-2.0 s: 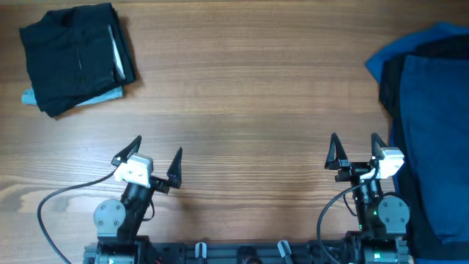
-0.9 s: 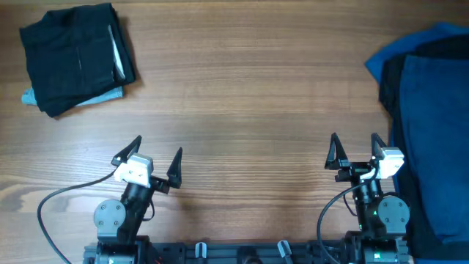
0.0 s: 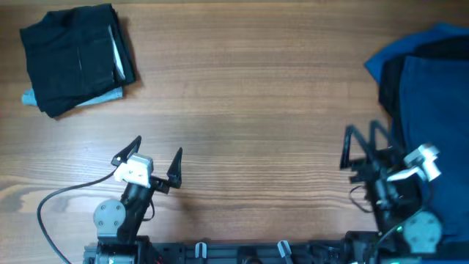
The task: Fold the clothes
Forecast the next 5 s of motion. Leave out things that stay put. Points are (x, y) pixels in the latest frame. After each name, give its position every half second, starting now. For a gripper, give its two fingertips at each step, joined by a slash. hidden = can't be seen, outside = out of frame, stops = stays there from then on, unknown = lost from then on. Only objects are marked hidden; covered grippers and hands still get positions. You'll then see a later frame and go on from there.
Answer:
dark blue shorts: (441, 147) (441, 147) (441, 147) (441, 147) (441, 147) (443, 146) (402, 139) (331, 130) (261, 120) (247, 118) (247, 118)
robot's left gripper: (141, 137)/(179, 148) (141, 137)/(179, 148) (141, 137)/(179, 148) (141, 137)/(179, 148) (141, 137)/(179, 148) (141, 137)/(179, 148) (141, 137)/(179, 148) (141, 137)/(179, 148) (140, 137)/(178, 148) (144, 137)/(182, 150) (149, 131)/(183, 145)
robot's right gripper: (351, 127)/(372, 121) (405, 46)/(445, 63) (404, 65)/(435, 72) (398, 66)/(429, 72) (406, 72)/(426, 77) (423, 66)/(424, 67) (332, 38)/(332, 38) (184, 96)/(185, 95) (192, 98)/(225, 91) (305, 121)/(336, 145) (327, 124)/(354, 151)

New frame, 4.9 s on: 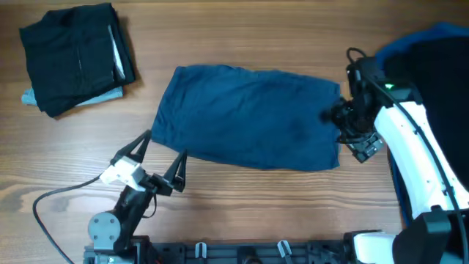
dark blue shorts: (247, 118) (247, 118) (247, 118) (247, 118) (248, 118) (252, 114) (257, 113) (261, 113) (261, 113) (264, 113) (237, 109)
robot's left gripper: (149, 131)/(184, 148) (150, 126)/(177, 111) (156, 149)/(179, 127) (160, 138)/(176, 122) (164, 136)/(174, 126) (173, 147)/(178, 140) (191, 147)/(195, 140) (156, 121)/(181, 105) (160, 108)/(182, 99) (186, 115)/(202, 111) (158, 108)/(158, 108)
robot's right gripper: (327, 124)/(352, 153) (328, 131)/(354, 160) (327, 139)/(352, 168) (316, 144)/(338, 172) (309, 147)/(330, 174) (311, 132)/(323, 149) (335, 134)/(338, 138) (338, 106)/(363, 131) (327, 109)/(355, 129) (326, 111)/(353, 131) (309, 114)/(338, 130)

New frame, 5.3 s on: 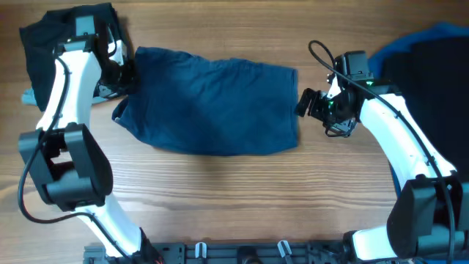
dark blue shorts: (209, 103) (223, 101) (223, 104) (220, 103) (223, 103) (226, 104) (226, 105) (226, 105) (222, 104) (217, 104) (216, 104)
robot's left gripper: (137, 89)/(137, 89) (203, 75)/(205, 75) (225, 85)/(254, 81) (106, 92)/(136, 71) (147, 94)/(147, 94) (206, 98)/(207, 98) (199, 103)/(234, 104) (209, 102)/(235, 110) (174, 96)/(174, 96) (107, 105)/(136, 94) (110, 121)/(139, 107)
robot's right gripper: (296, 111)/(326, 126) (298, 116)/(328, 132) (319, 114)/(348, 132) (318, 115)/(347, 132) (318, 115)/(347, 132) (318, 114)/(347, 131) (317, 115)/(346, 133) (317, 116)/(346, 133) (317, 116)/(346, 133) (317, 116)/(346, 133) (317, 121)/(346, 137)

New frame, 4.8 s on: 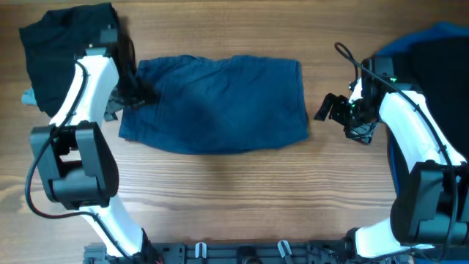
dark blue shorts: (216, 104) (216, 104) (221, 104) (234, 103) (210, 94) (217, 87) (224, 79) (230, 73) (230, 70) stops
robot's left gripper: (119, 117)/(149, 105) (122, 107)/(148, 94) (155, 105)/(176, 96) (164, 110)/(164, 110) (177, 75)/(177, 75) (202, 76)/(202, 76) (146, 63)/(146, 63) (218, 42)/(221, 42) (236, 49)/(258, 46) (194, 63)/(223, 58) (183, 79)/(216, 72)
robot's right gripper: (317, 118)/(346, 135) (316, 121)/(345, 137) (316, 120)/(345, 136) (316, 120)/(345, 136) (316, 113)/(345, 129) (301, 117)/(330, 130) (301, 117)/(330, 130) (299, 117)/(329, 131) (300, 119)/(329, 133) (287, 89)/(312, 102) (264, 83)/(287, 91)

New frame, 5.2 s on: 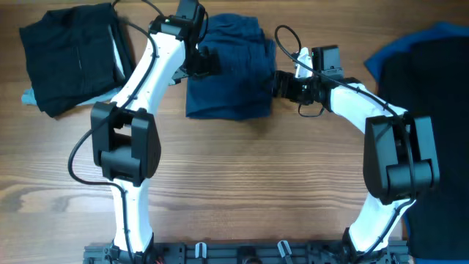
dark blue shorts: (230, 67) (230, 71) (229, 76) (229, 82) (229, 82) (238, 77) (244, 78) (248, 81) (252, 77) (255, 71) (244, 63)
robot's left gripper: (182, 79)/(215, 72) (181, 79)/(214, 72) (181, 80)/(214, 73) (181, 80)/(214, 73) (181, 80)/(214, 73) (184, 83)/(217, 75) (195, 54)/(225, 53) (210, 96)/(232, 93) (211, 78)/(236, 75) (238, 83)/(243, 83) (213, 60)/(214, 60)
robot's right gripper: (261, 85)/(283, 92) (258, 91)/(267, 92) (266, 87)/(266, 87) (241, 106)/(259, 113) (258, 51)/(258, 51) (262, 59)/(262, 59) (290, 59)/(313, 66) (288, 77)/(309, 82) (287, 81)/(309, 86) stops

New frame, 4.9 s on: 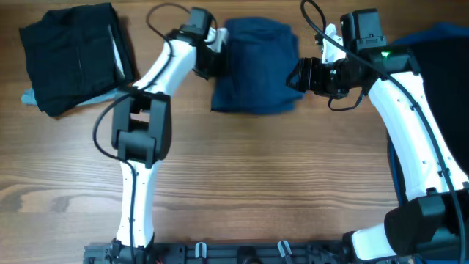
dark blue shorts: (257, 67) (190, 49) (147, 43) (118, 41) (97, 40) (82, 43) (77, 52) (80, 49) (84, 43) (87, 40) (89, 40)
robot's left gripper: (230, 71)/(231, 71) (155, 52)/(155, 52) (125, 37)/(126, 37) (98, 32)/(98, 32) (64, 27)/(65, 27) (42, 36)/(43, 36) (31, 44)/(41, 40) (17, 25)/(36, 16) (43, 35)/(43, 35) outside (46, 15)/(47, 15)
robot's right gripper: (287, 82)/(309, 86) (288, 86)/(310, 91) (289, 90)/(311, 95) (289, 90)/(311, 95) stops

